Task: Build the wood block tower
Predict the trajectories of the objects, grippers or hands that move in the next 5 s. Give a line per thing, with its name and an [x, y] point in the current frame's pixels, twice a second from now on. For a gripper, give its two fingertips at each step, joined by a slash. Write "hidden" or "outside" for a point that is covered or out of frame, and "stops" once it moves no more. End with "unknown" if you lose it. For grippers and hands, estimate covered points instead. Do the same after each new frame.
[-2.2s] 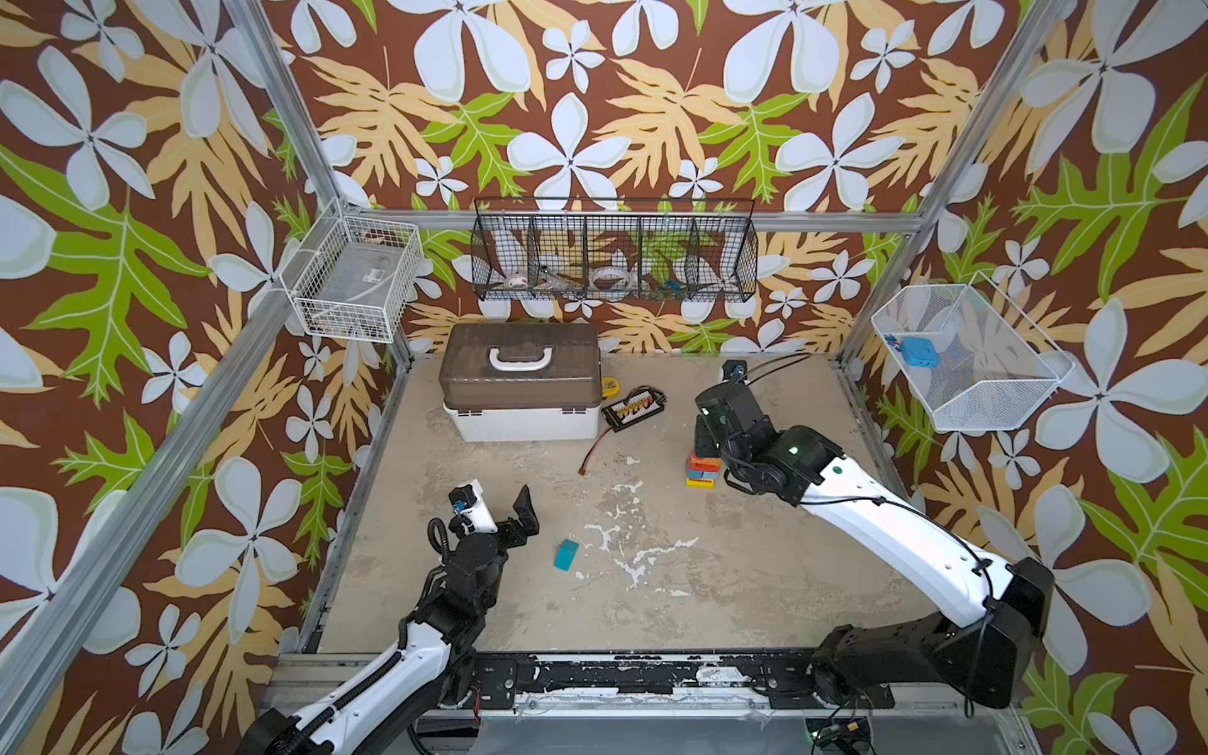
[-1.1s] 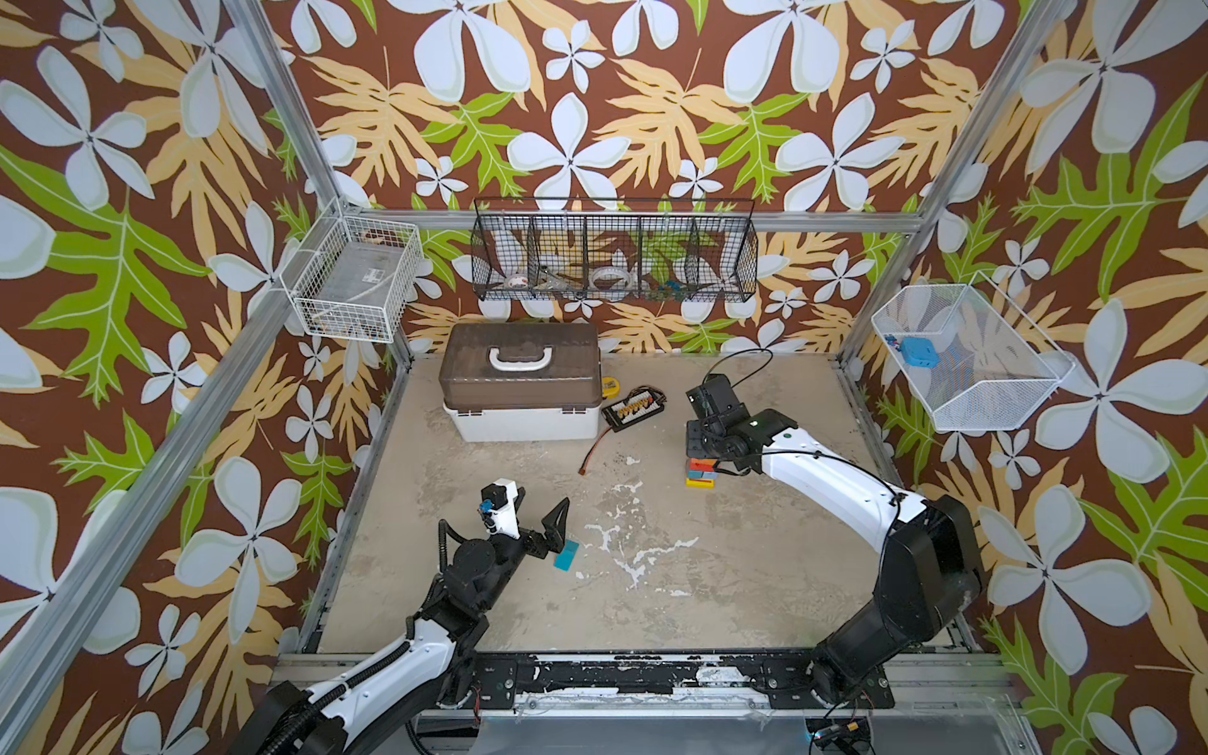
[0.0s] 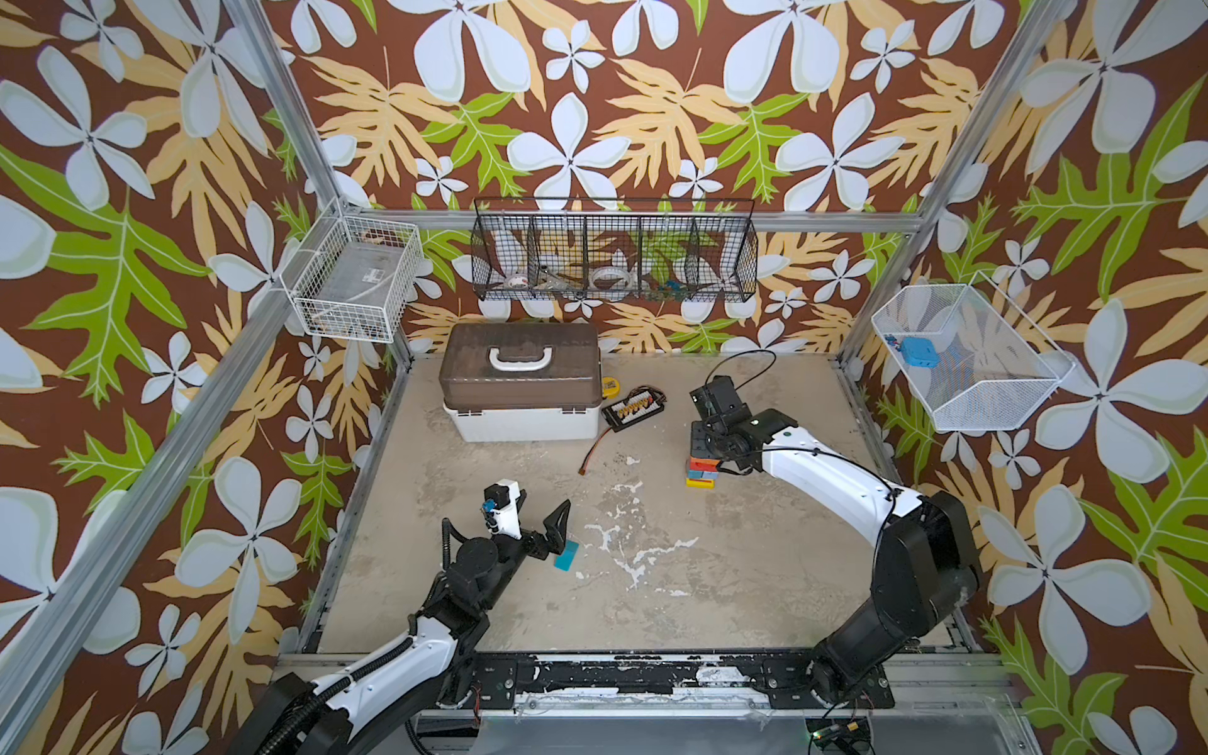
robot's left gripper: [525, 492]/[568, 502] [526, 494]/[568, 504] [526, 495]/[569, 505] [526, 495]/[569, 505] [527, 495]/[570, 504] [528, 494]/[570, 504] [512, 491]/[557, 492] [461, 501]/[506, 482] stops
robot's right gripper: [702, 440]/[715, 440] [703, 440]/[716, 441] [702, 439]/[715, 440] [702, 438]/[715, 440] [702, 437]/[717, 439] [701, 431]/[728, 433] [666, 478]/[707, 470] [560, 538]/[602, 522] [550, 548]/[591, 532] [572, 552]/[607, 538] [565, 556]/[589, 544]

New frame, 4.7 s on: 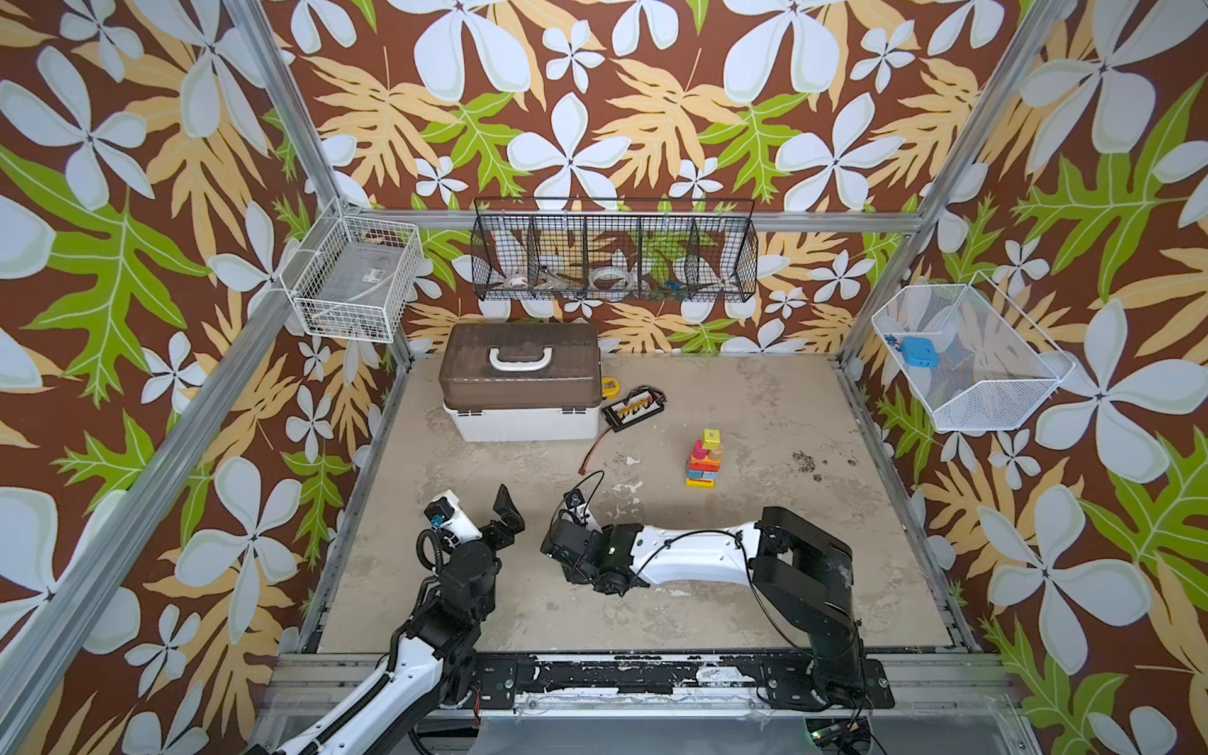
robot's left gripper: [460, 508]/[503, 488] [461, 506]/[505, 487] [464, 506]/[508, 488] [464, 505]/[508, 488] [465, 504]/[510, 488] [503, 491]/[548, 492] [526, 489]/[567, 503] stops
robot's right gripper: [568, 553]/[599, 540] [565, 553]/[581, 545] [577, 537]/[589, 530] [615, 486]/[626, 476] [625, 494]/[628, 479] [664, 430]/[667, 418] [704, 431]/[706, 419] stops

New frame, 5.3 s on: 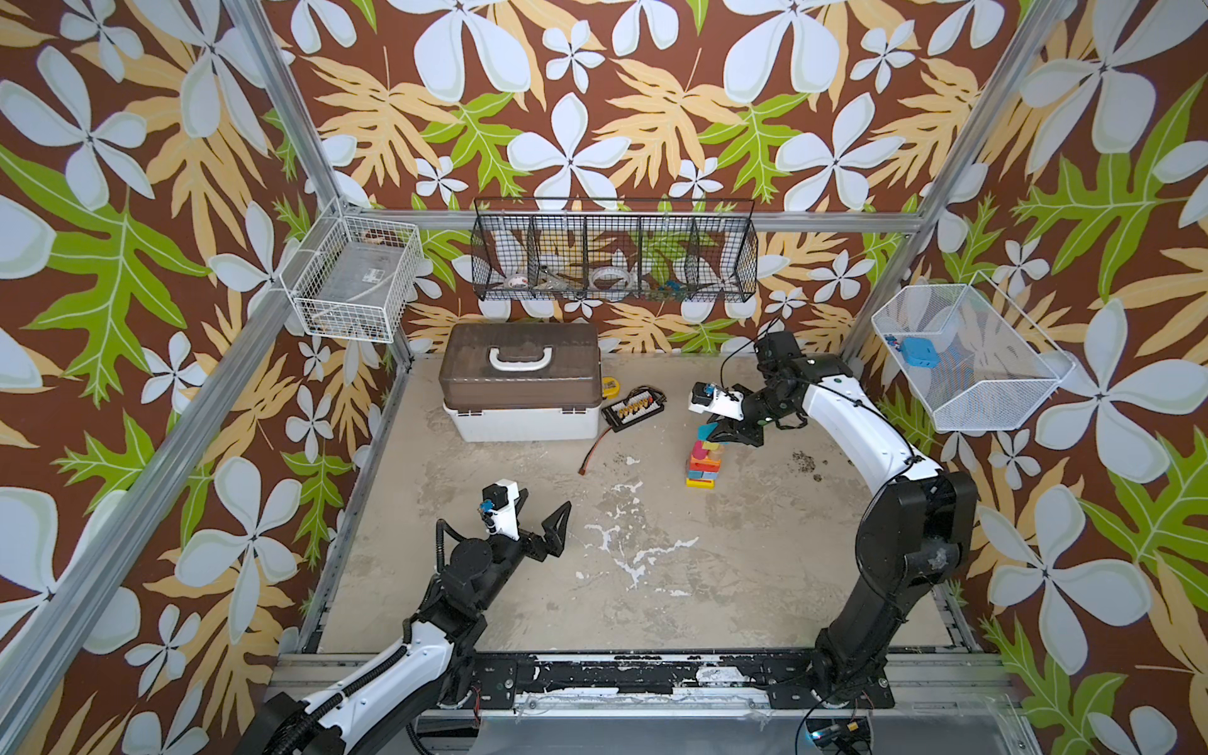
robot's right gripper: [708, 439]/[708, 428] [708, 439]/[709, 428] [708, 440]/[708, 429] [708, 441]/[710, 424] [712, 443]/[713, 421] [715, 445]/[717, 422] [716, 440]/[718, 418] [715, 440]/[718, 419] [714, 439]/[716, 422] [715, 433]/[718, 406] [760, 389]/[793, 370]

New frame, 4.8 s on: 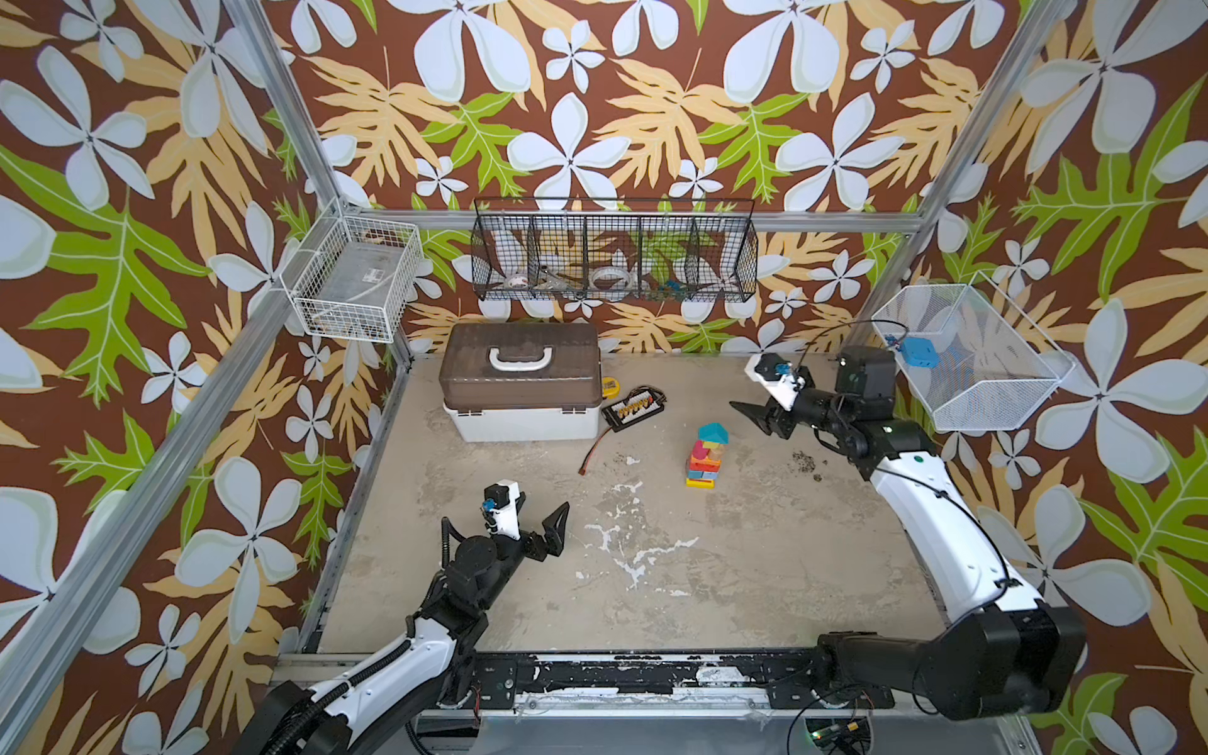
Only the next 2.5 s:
robot's left gripper: [525, 494]/[567, 505] [490, 486]/[535, 484] [446, 494]/[492, 477] [416, 500]/[468, 477] [419, 493]/[467, 471] [439, 465]/[488, 451]
robot's right gripper: [730, 404]/[746, 374] [822, 430]/[872, 440] [816, 466]/[861, 484] [786, 465]/[831, 475] stops

